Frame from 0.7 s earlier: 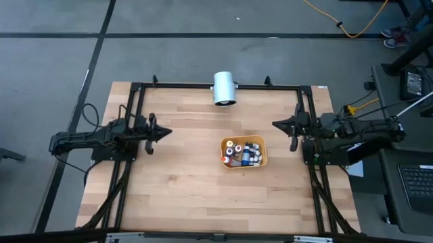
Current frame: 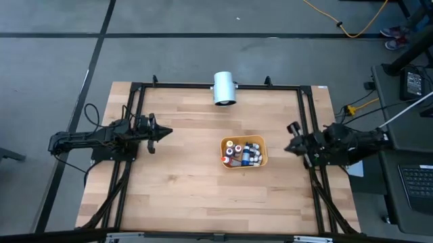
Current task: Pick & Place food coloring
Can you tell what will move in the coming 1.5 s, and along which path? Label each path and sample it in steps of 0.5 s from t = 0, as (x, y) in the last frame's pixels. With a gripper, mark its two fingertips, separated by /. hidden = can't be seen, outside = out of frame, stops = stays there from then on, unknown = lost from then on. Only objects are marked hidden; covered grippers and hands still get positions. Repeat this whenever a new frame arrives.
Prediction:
robot's right gripper: (284, 148)/(284, 148) (274, 152)/(274, 152) stops

